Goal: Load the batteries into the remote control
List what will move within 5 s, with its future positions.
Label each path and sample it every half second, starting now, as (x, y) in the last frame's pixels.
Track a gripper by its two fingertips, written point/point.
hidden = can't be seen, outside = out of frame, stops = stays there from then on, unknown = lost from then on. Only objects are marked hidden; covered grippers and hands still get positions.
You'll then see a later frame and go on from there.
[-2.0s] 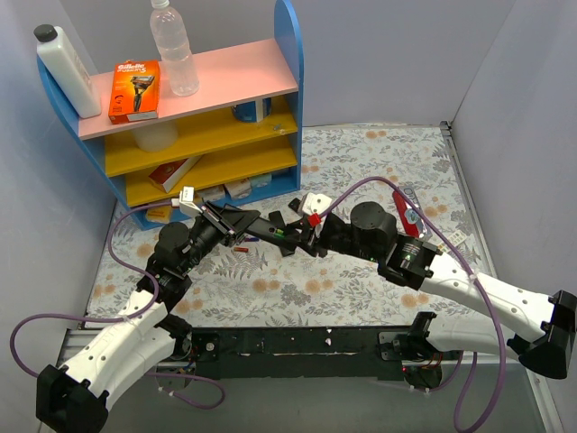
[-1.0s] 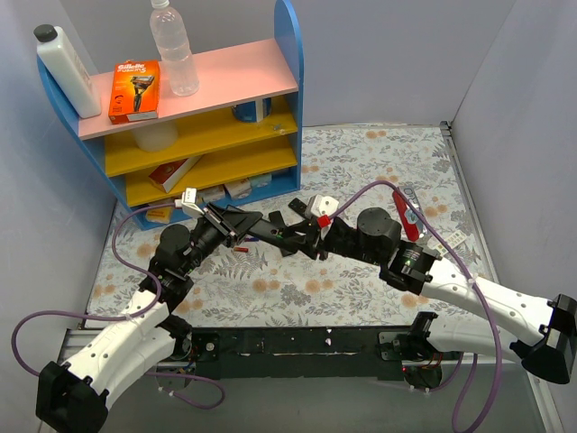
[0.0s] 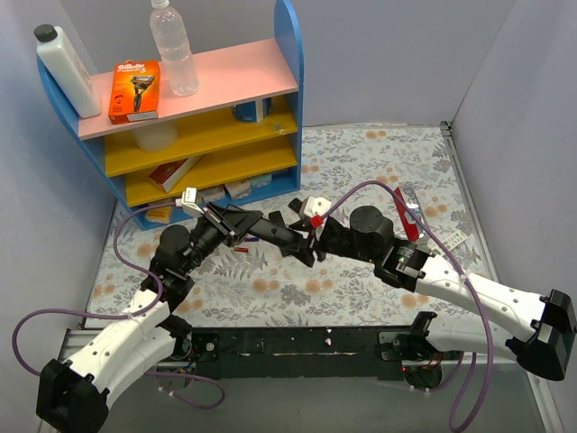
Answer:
black remote control: (270, 231) (272, 232) (274, 232) (274, 232) (275, 232) (277, 233) (284, 233) (313, 223) (364, 215) (370, 199) (362, 192)
robot's left gripper: (261, 213)/(261, 211) (263, 214)/(263, 212) (266, 212)/(266, 210) (267, 211)/(268, 209) (269, 211)/(269, 210) (272, 213)/(273, 213) (271, 212)/(274, 211) (240, 210)/(258, 197) (208, 224)/(233, 209) (202, 230)/(230, 218) (203, 232)/(231, 222)
robot's right gripper: (281, 247)/(288, 227) (278, 242)/(292, 212) (282, 229)/(295, 212) (280, 235)/(286, 226) (283, 235)/(285, 233) (280, 241)/(283, 237) (281, 241)/(283, 239) (307, 234)/(311, 232) (370, 228)/(378, 226) (378, 208)/(385, 206) (367, 202)/(376, 198)

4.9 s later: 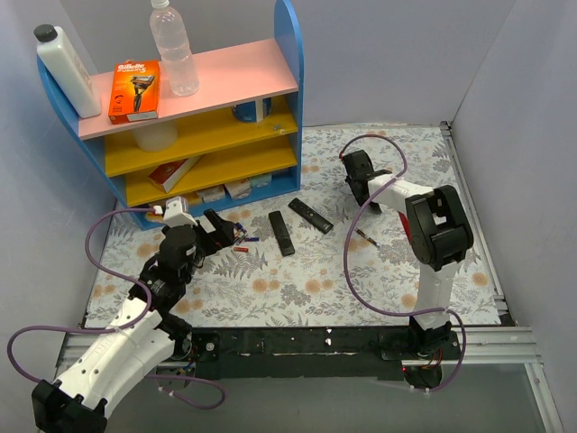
robot's left gripper: (203, 232)/(231, 222) (203, 230)/(232, 220) (205, 230)/(234, 221) (216, 235)/(242, 223) (216, 231)/(242, 216) (223, 232)/(251, 222) (214, 241)/(242, 230) (201, 247)/(227, 231) (199, 243)/(225, 228) (204, 241)/(227, 223) (210, 244)/(234, 226)
robot's right gripper: (369, 200)/(375, 197) (353, 204)/(370, 197) (346, 171)/(374, 163) (366, 195)/(396, 189) (374, 207)/(405, 203) (366, 212)/(395, 209) (356, 225)/(382, 219) (353, 229)/(377, 222) (350, 230)/(372, 224) (343, 231)/(365, 225) (333, 236)/(354, 230)

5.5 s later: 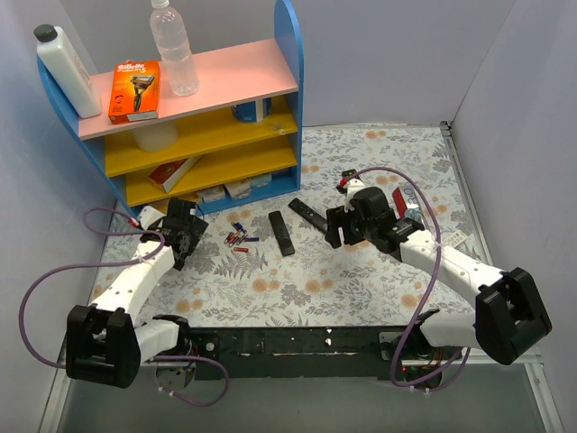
white remote control: hidden (177, 251) (177, 258) (182, 259) (204, 236) (227, 215) (255, 198) (272, 192) (275, 193) (284, 195) (285, 196)
robot's left gripper: (181, 258)/(198, 230) (165, 266)/(172, 235) (167, 268)/(173, 245) (173, 275)/(177, 261) (192, 250)/(196, 235) (228, 212)/(232, 202) (260, 190)/(263, 184) (274, 187)/(276, 183) (271, 187)/(279, 179) (267, 185)/(282, 175) (277, 192)/(290, 183)
robot's right gripper: (326, 237)/(346, 229) (330, 237)/(350, 229) (332, 241)/(352, 232) (332, 242)/(351, 233) (325, 248)/(342, 240) (298, 233)/(310, 229) (275, 215)/(279, 217) (269, 210)/(269, 213) (269, 214)/(270, 215) (280, 218)/(290, 211) (283, 220)/(295, 211)

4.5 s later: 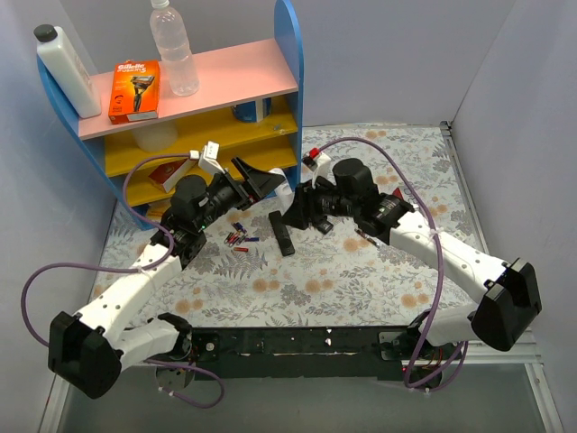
white remote control: (285, 195) (285, 196) (284, 202) (286, 214) (286, 224) (287, 222) (287, 223) (287, 223) (287, 223) (286, 230) (285, 240)
white battery cover: (289, 207) (289, 207) (288, 214) (293, 228) (291, 238) (292, 236) (292, 237) (292, 237) (292, 237) (296, 244) (303, 252)
robot's left gripper: (268, 186)/(283, 176) (277, 192)/(290, 184) (286, 192)/(290, 189) (283, 202)/(286, 200) (284, 212)/(287, 209) (286, 210)/(289, 207) (287, 211)/(290, 208) (287, 212)/(290, 209) (287, 212)/(290, 209) (286, 218)/(290, 215) (285, 231)/(289, 228)
robot's right gripper: (281, 219)/(291, 212) (283, 220)/(296, 211) (285, 224)/(297, 215) (293, 215)/(311, 193) (304, 238)/(309, 218) (299, 244)/(301, 230) (298, 243)/(299, 233) (296, 242)/(297, 233) (296, 240)/(297, 235) (299, 243)/(299, 241) (301, 254)/(302, 252)

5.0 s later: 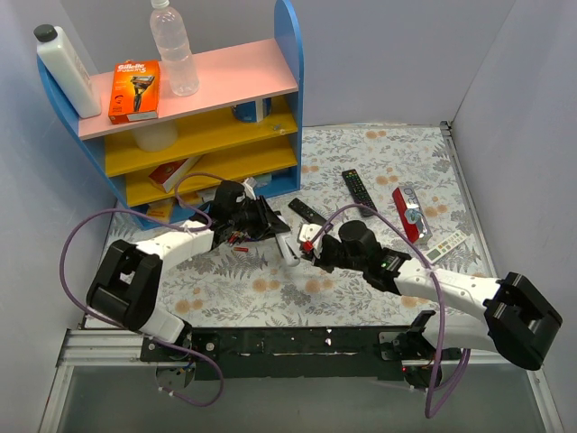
white remote control: (285, 240) (281, 247) (276, 246) (271, 240) (270, 241) (269, 242) (269, 243) (271, 240) (279, 236) (283, 226) (283, 224)
white battery cover: (304, 253) hidden (320, 255) stops
black and copper battery: hidden hidden hidden (361, 234) (361, 234) (361, 234) (361, 234) (356, 230) (332, 215) hidden (289, 233)
robot's left gripper: (285, 232)/(289, 229) (282, 240)/(286, 237) (274, 236)/(278, 234) (268, 226)/(272, 226) (269, 228)/(272, 228) (268, 230)/(272, 230) (268, 231)/(271, 231) (270, 228)/(273, 228) (279, 224)/(281, 224) (283, 213)/(285, 212) (281, 211)/(283, 209)
robot's right gripper: (301, 255)/(302, 253) (304, 262)/(305, 259) (326, 243)/(333, 236) (365, 241)/(375, 237) (366, 235)/(375, 232) (356, 227)/(363, 224) (356, 232)/(361, 230) (353, 229)/(354, 229) (330, 206)/(330, 206) (292, 212)/(292, 212) (283, 220)/(283, 220)

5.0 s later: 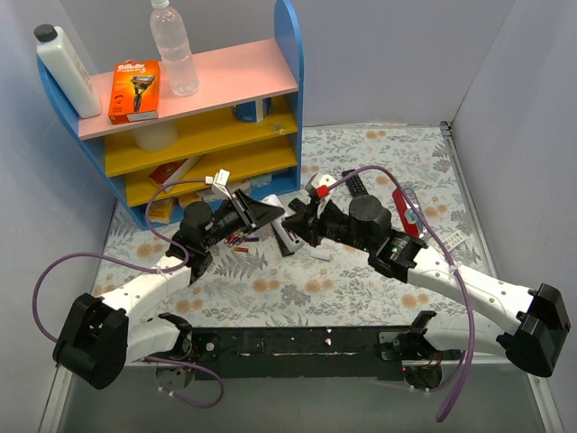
robot's right gripper: (283, 220)/(283, 220) (287, 223)/(287, 223) (286, 225)/(286, 225) (284, 228)/(286, 226) (285, 228)/(288, 224) (287, 225)/(290, 223) (289, 223)/(291, 222) (290, 227)/(297, 220) (295, 224)/(301, 212) (290, 227)/(292, 218) (287, 230)/(288, 224)

